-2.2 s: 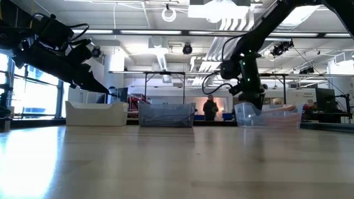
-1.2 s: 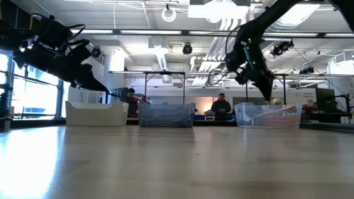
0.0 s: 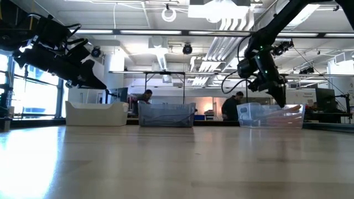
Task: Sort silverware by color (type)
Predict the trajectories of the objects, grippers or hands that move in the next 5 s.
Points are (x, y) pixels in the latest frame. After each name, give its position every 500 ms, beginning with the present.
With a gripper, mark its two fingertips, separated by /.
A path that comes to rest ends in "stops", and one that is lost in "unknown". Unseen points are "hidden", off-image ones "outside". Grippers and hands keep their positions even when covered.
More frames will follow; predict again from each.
clear plastic bin: (270, 116) (270, 116) (270, 116) (270, 116) (271, 116) (272, 116) (272, 116) (270, 116) (264, 116) (258, 116) (253, 116)
pink plastic knife: (279, 112) (279, 112) (279, 112) (279, 112) (280, 112) (282, 112) (282, 112) (280, 110) (273, 103) (264, 96) (257, 94)
robot's right gripper: (284, 107)/(284, 107) (274, 109)/(276, 108) (273, 112)/(275, 112) (273, 113)/(274, 113) (275, 113)/(275, 113) (272, 105)/(272, 105) (274, 112)/(275, 112) (274, 115)/(274, 115) (271, 106)/(271, 106) (261, 107)/(262, 107) (246, 92)/(247, 92)

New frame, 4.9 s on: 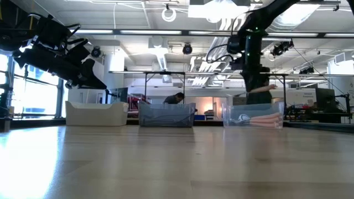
clear plastic bin: (253, 116) (253, 116) (252, 111) (252, 114) (252, 115) (239, 115) (224, 115) (225, 115) (228, 115) (229, 115) (239, 115)
pink plastic knife: (255, 91) (264, 103) (260, 112) (260, 114) (260, 115) (246, 114) (232, 114) (234, 114) (237, 114) (239, 114) (250, 114)
robot's left gripper: (106, 88)/(107, 87) (106, 88)/(107, 87) (106, 88)/(107, 87) (106, 87)/(107, 87) (107, 86)/(108, 86) (108, 85)/(109, 85) (124, 88)/(124, 88) (127, 91)/(127, 91) stops
robot's right gripper: (250, 91)/(251, 91) (257, 104)/(258, 104) (249, 105)/(250, 105) (248, 101)/(253, 100) (265, 113)/(265, 113) (271, 110)/(271, 110) (237, 97)/(237, 97) (240, 108)/(240, 108) (257, 104)/(257, 104) (241, 100)/(241, 100) (258, 107)/(258, 107)

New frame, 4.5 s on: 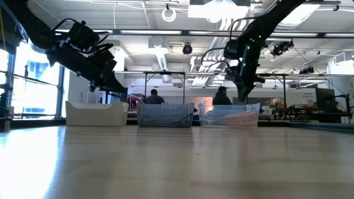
clear plastic bin: (229, 115) (239, 115) (246, 115) (246, 115) stops
pink plastic knife: (239, 114) (250, 114) (256, 114) stops
robot's left gripper: (127, 92)/(127, 92) (126, 92)/(126, 92) (126, 92)/(126, 92) (127, 90)/(127, 90) (127, 90)/(127, 90) (135, 77)/(135, 77) (145, 68)/(145, 68) (128, 73)/(128, 73) (115, 68)/(115, 68) (104, 63)/(104, 63) (97, 61)/(97, 61)
robot's right gripper: (241, 100)/(241, 100) (258, 107)/(258, 107) (258, 92)/(258, 92) (221, 99)/(221, 99) (225, 106)/(225, 106) (211, 85)/(211, 85) (225, 79)/(225, 79) (252, 74)/(252, 74) (260, 63)/(260, 63) (265, 50)/(265, 50) (265, 51)/(265, 51)

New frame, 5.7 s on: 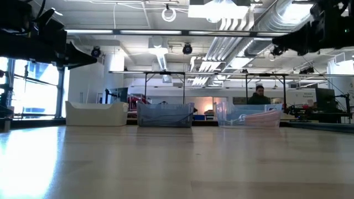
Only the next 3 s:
robot's right gripper: (273, 43)/(273, 43) (268, 62)/(268, 62) stops

